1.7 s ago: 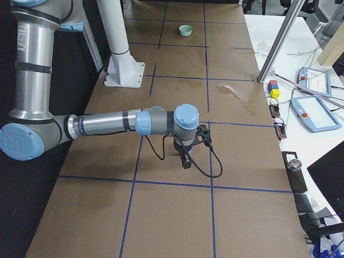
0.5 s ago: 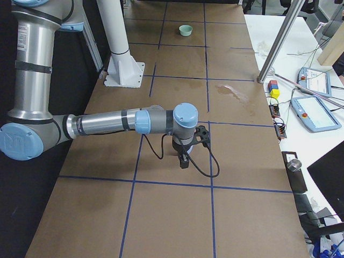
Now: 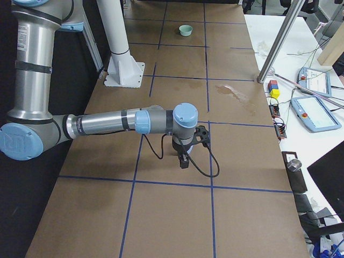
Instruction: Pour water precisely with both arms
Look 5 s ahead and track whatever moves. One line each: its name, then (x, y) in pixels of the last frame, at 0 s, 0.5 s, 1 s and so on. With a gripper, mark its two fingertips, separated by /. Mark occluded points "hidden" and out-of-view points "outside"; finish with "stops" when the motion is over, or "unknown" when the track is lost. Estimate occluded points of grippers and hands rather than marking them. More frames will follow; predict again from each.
pale green bowl: (185, 30) (185, 30) (185, 30) (185, 30) (185, 30) (185, 30) (186, 31) (188, 34) (191, 37) (190, 49) (188, 61)
robot's left gripper: outside outside outside outside/(184, 4) (189, 14)/(189, 18) (189, 22)/(190, 26) (188, 26)/(189, 30) (189, 29)/(189, 30) (193, 35)/(193, 35) (190, 49)/(190, 49) (188, 63)/(188, 63)
robot's right gripper: (178, 148)/(182, 166) (178, 148)/(182, 166) (178, 148)/(182, 166) (177, 148)/(182, 165) (178, 147)/(183, 164) (177, 146)/(182, 163) (177, 145)/(183, 162) (178, 144)/(183, 161) (178, 143)/(183, 160) (177, 143)/(183, 160) (177, 141)/(183, 157)

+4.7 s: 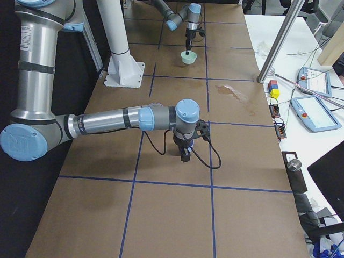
pale green bowl: (189, 57) (187, 64) (185, 72) stops
robot's left gripper: (189, 56)/(189, 56) (187, 68)/(187, 68) (184, 71)/(184, 72) (185, 70)/(186, 73) (187, 62)/(189, 66) (188, 55)/(190, 58) (187, 49)/(189, 52) (187, 47)/(189, 50) stops
robot's right gripper: (177, 142)/(183, 159) (177, 138)/(183, 155) (177, 135)/(184, 151) (178, 132)/(186, 147) (181, 129)/(187, 144) (179, 125)/(182, 141) (183, 126)/(184, 141) (181, 129)/(180, 143) (179, 131)/(178, 145) (180, 135)/(178, 149) (182, 138)/(181, 151)

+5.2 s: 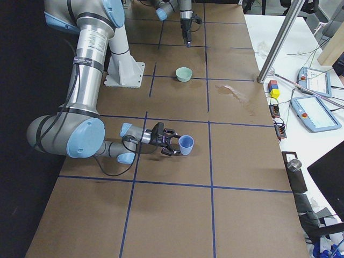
light blue cup: (186, 145) (186, 145) (186, 145) (187, 145) (187, 145) (190, 138) (193, 130) (197, 122) (194, 105) (191, 88) (188, 73)
robot's right gripper: (182, 139)/(181, 152) (182, 139)/(182, 152) (183, 141)/(183, 155) (187, 140)/(187, 153) (189, 139)/(189, 152) (192, 138)/(192, 150) (197, 133)/(197, 143) (200, 114)/(203, 124) (200, 96)/(203, 104) (193, 78)/(196, 85) (190, 70)/(192, 76)

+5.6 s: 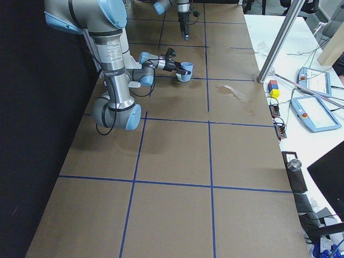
light blue cup: (187, 71) (187, 71) (187, 71) (187, 71) (187, 72) (187, 72) (186, 71) (186, 70) (186, 70) (185, 72) (184, 87)
robot's right gripper: (188, 69)/(191, 73) (187, 71)/(191, 71) (187, 72)/(191, 70) (187, 74)/(192, 70) (187, 75)/(192, 69) (187, 75)/(192, 68) (187, 75)/(191, 67) (186, 73)/(191, 68) (187, 70)/(191, 70) (187, 72)/(190, 77) (186, 85)/(188, 94)

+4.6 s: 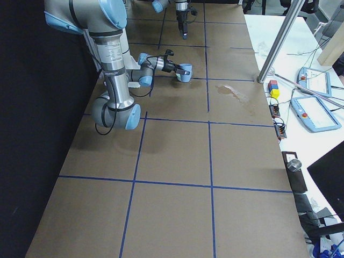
light blue cup: (185, 73) (184, 89) (186, 107) (189, 125) (192, 139) (192, 141) (193, 143) (195, 142) (197, 143) stops
robot's right gripper: (187, 73)/(190, 78) (186, 88)/(187, 96) (191, 109)/(191, 119) (195, 129)/(195, 139) (196, 135)/(196, 147) (197, 137)/(197, 149) (197, 139)/(197, 151) (199, 137)/(199, 149) (200, 139)/(200, 150) stops

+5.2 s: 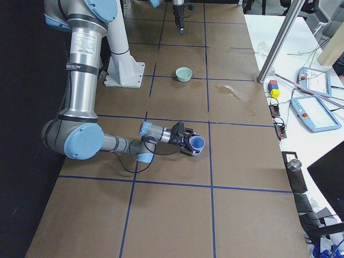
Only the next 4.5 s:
robot's left gripper: (180, 33)/(183, 35) (180, 33)/(183, 35) (180, 33)/(183, 36) (181, 39)/(184, 42) (183, 49)/(185, 53) (183, 56)/(186, 61) (183, 59)/(186, 65) (183, 62)/(185, 68) (183, 67)/(184, 72) (182, 70)/(183, 72)
robot's right gripper: (200, 138)/(200, 152) (200, 135)/(200, 149) (203, 135)/(203, 150) (209, 136)/(210, 151) (217, 137)/(219, 152) (218, 142)/(223, 159) (208, 147)/(214, 165) (191, 150)/(198, 167) (183, 150)/(189, 168) (181, 151)/(187, 169)

